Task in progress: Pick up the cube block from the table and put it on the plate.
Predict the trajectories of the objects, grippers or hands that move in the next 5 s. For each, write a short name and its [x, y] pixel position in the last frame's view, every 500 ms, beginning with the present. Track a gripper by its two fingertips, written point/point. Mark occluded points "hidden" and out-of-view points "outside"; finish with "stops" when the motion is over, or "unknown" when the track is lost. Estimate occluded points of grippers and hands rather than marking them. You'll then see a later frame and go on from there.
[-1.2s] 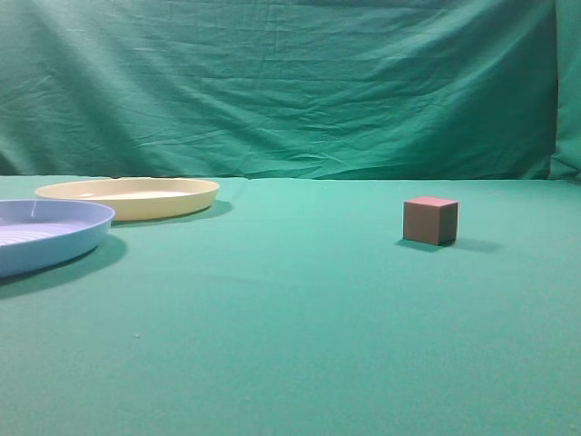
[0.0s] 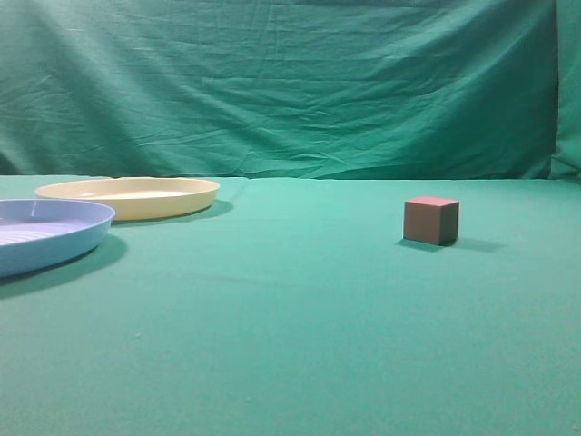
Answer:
reddish-brown cube block: [430, 220] [430, 220] [430, 220] [433, 218] [436, 217] [371, 182] [219, 104] [132, 190] stops
black robot gripper: outside outside outside outside outside [352, 197]/[382, 190] [198, 115]/[230, 111] [101, 199]/[159, 193] [113, 100]/[172, 96] outside outside

